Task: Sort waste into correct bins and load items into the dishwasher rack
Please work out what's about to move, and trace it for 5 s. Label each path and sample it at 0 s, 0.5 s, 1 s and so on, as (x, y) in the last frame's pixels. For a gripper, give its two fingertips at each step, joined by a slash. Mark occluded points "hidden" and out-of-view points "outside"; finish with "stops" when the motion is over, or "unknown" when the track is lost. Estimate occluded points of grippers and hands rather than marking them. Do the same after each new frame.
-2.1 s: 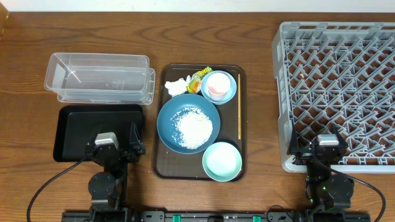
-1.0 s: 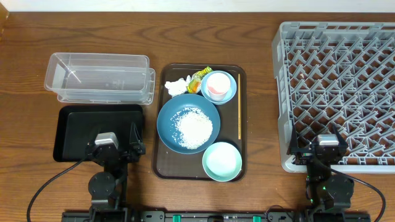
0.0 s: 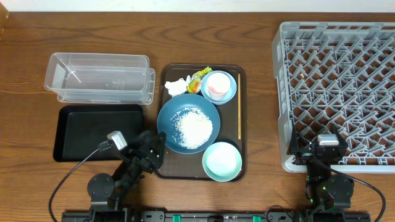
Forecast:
large blue plate: (188, 123) (188, 123) (188, 123) (188, 123) (188, 123) (188, 123) (188, 123) (188, 123) (187, 124) (182, 125) (171, 117)
white rice: (194, 128) (194, 128) (194, 128) (194, 128) (194, 128) (194, 128) (194, 128) (194, 128) (192, 129) (185, 128) (170, 124)
robot's left gripper: (150, 132)/(164, 134) (159, 134)/(171, 142) (147, 125)/(172, 125) (167, 133)/(199, 139) (186, 123)/(217, 126) (206, 126)/(230, 129) (211, 128)/(230, 131) (213, 130)/(225, 132) (217, 130)/(218, 130) (218, 126)/(219, 126) (198, 111)/(199, 111)

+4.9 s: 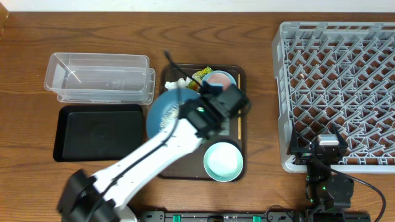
large blue plate: (179, 120) (147, 109) (130, 107) (120, 107) (110, 107) (101, 107) (96, 111) (104, 113) (128, 115) (172, 119) (185, 123)
white rice: (180, 124) (144, 126) (126, 122) (117, 124) (113, 132) (109, 139) (110, 137) stops
robot's left gripper: (209, 117)/(210, 118) (173, 96)/(174, 96) (143, 87)/(144, 87) (116, 87)/(116, 86) (97, 89)/(97, 89) (84, 92)/(83, 91) (77, 99)/(76, 98) (87, 98)/(86, 98) (140, 105)/(141, 105) (200, 117)/(200, 117) (213, 122)/(214, 122)

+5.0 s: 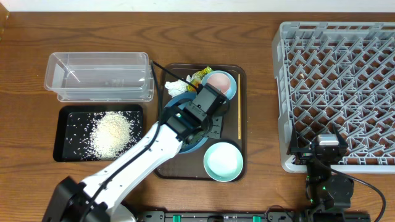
robot's left gripper: (213, 122)/(214, 122) (206, 124)/(218, 126) (163, 99)/(186, 95) (50, 136)/(73, 110) (49, 147)/(72, 118) stops
robot's right gripper: (294, 126)/(330, 126) (294, 126)/(330, 125) (294, 126)/(330, 125) (294, 126)/(330, 125) (262, 149)/(282, 126) (274, 138)/(282, 124) (264, 127)/(294, 124) (200, 163)/(228, 145) (201, 178)/(217, 167) (199, 174)/(212, 166) (211, 172)/(212, 172)

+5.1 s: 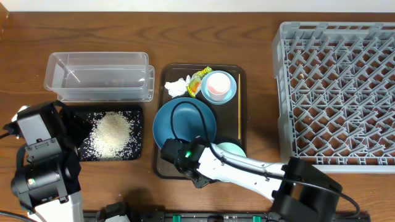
mint green bowl: (226, 162) (247, 147) (306, 102) (320, 92) (315, 101) (318, 99) (325, 106) (328, 113) (327, 117) stops
robot's right gripper: (213, 173)/(213, 173) (227, 149)/(227, 149) (298, 95)/(298, 95) (311, 90)/(311, 90) (313, 98)/(313, 98) (314, 98)/(314, 98) (320, 107)/(324, 110) (341, 113)/(354, 125) (349, 102)/(356, 107) (337, 99)/(337, 99) (335, 112)/(335, 112)

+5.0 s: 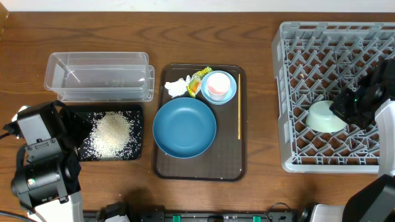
large blue plate: (185, 128) (185, 128) (185, 128) (185, 128) (185, 128) (185, 128) (185, 128) (185, 128) (185, 128) (187, 118) (235, 88)
robot's right gripper: (335, 112)/(335, 112) (341, 122)/(341, 122) (339, 98)/(339, 98) (333, 111)/(333, 111) (344, 123)/(344, 123) (302, 99)/(309, 104) (191, 113)/(215, 101) (162, 153)/(181, 135) (163, 159)/(172, 149) (157, 142)/(157, 142) (201, 77)/(201, 77)

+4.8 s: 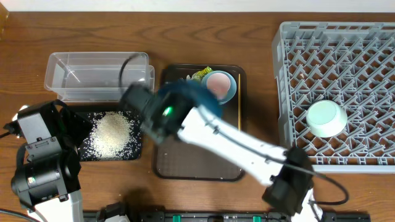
large blue plate: (189, 109) (304, 58) (360, 59) (373, 74) (360, 70) (361, 81) (367, 96) (368, 99) stops
robot's right gripper: (166, 118)/(166, 118) (288, 38)/(288, 38) (369, 42)/(369, 42) (390, 69)/(390, 69) (377, 61)/(377, 61) (385, 70)/(385, 70) outside outside (294, 67)/(316, 71) (201, 83)/(221, 76) (200, 90)/(210, 86)

